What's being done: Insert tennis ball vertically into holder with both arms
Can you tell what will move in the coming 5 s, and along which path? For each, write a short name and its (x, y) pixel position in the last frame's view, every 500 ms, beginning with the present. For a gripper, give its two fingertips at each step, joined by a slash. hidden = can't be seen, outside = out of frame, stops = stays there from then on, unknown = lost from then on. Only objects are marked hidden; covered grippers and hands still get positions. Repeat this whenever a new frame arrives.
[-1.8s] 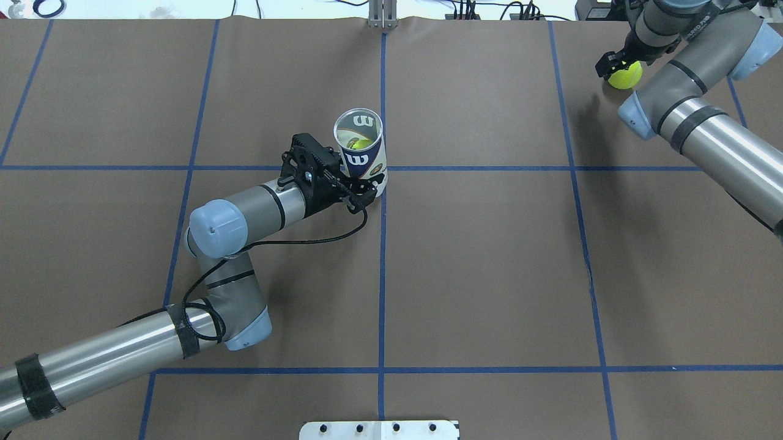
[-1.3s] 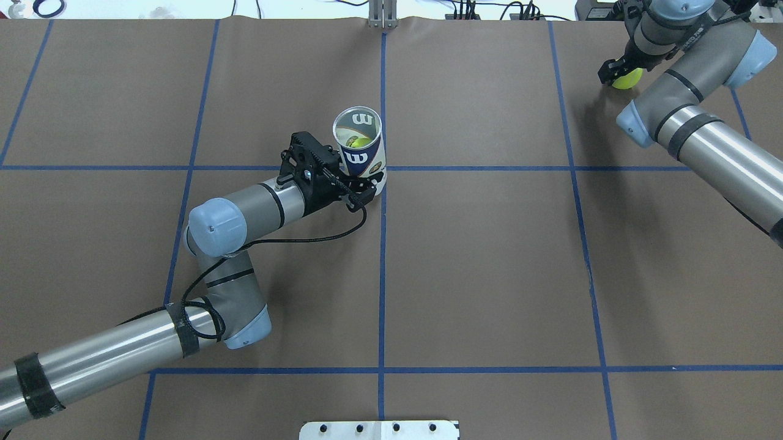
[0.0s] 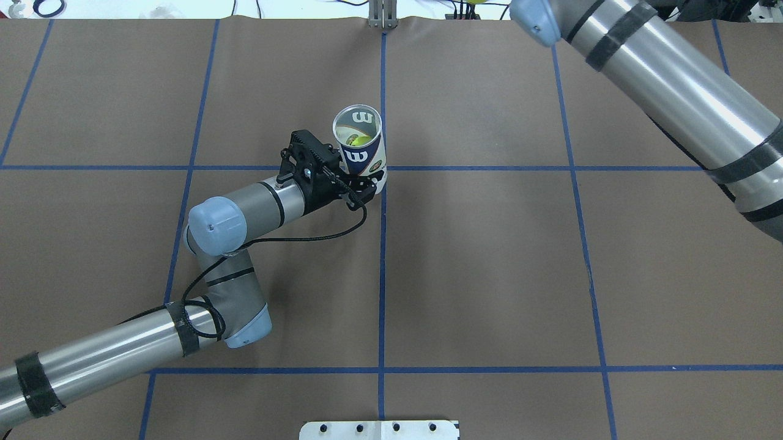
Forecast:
yellow tennis ball: (477, 0) (411, 27) (348, 54) (351, 75) (354, 95) (356, 112) (356, 121) (356, 121) (357, 126) (357, 131) (357, 134)
robot's right gripper: outside (322, 7)/(363, 25) (327, 53)/(368, 70) (341, 85)/(381, 99) (334, 100)/(374, 114) (332, 101)/(384, 119) (326, 96)/(383, 116) (342, 92)/(366, 101) (354, 98)/(354, 98) (357, 112)/(357, 112) (358, 109)/(358, 109)

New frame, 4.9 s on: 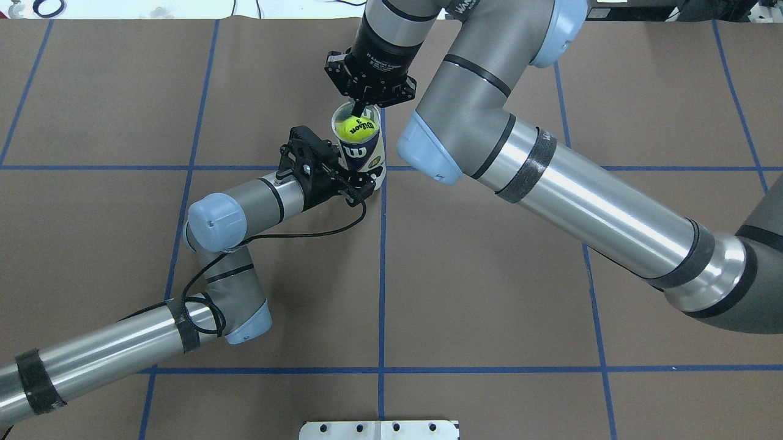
yellow tennis ball: (357, 131) (355, 147) stops
robot's left gripper: (357, 148)/(381, 169) (353, 149)/(378, 172) (350, 149)/(378, 176) (348, 148)/(378, 176) (347, 149)/(377, 178) (343, 153)/(373, 181) (337, 157)/(367, 186) (320, 164)/(350, 193) (287, 185)/(314, 217) (236, 167)/(261, 198) (125, 91)/(155, 114)
robot's right gripper: (357, 112)/(357, 112) (345, 87)/(373, 96) (344, 54)/(400, 75) (355, 40)/(410, 63) (367, 37)/(422, 60) (370, 38)/(424, 61) (371, 37)/(426, 60) (373, 37)/(427, 59) (384, 33)/(438, 56) (435, 43)/(487, 62) (538, 47)/(585, 62)

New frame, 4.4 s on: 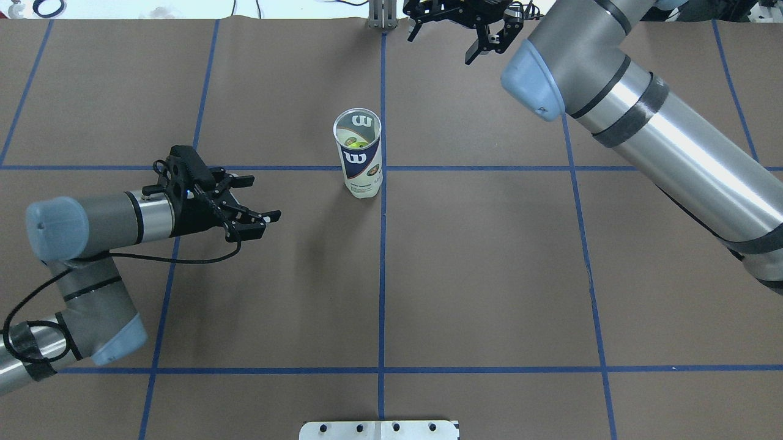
robot's left gripper: (254, 180)/(279, 213) (160, 112)/(188, 138) (82, 68)/(118, 89) (51, 77)/(90, 96) outside/(14, 114) outside outside outside stops
robot's right gripper: (414, 39)/(467, 60) (504, 45)/(553, 62) (607, 71)/(652, 78) (685, 106)/(727, 104) (751, 139)/outside outside outside outside outside outside outside

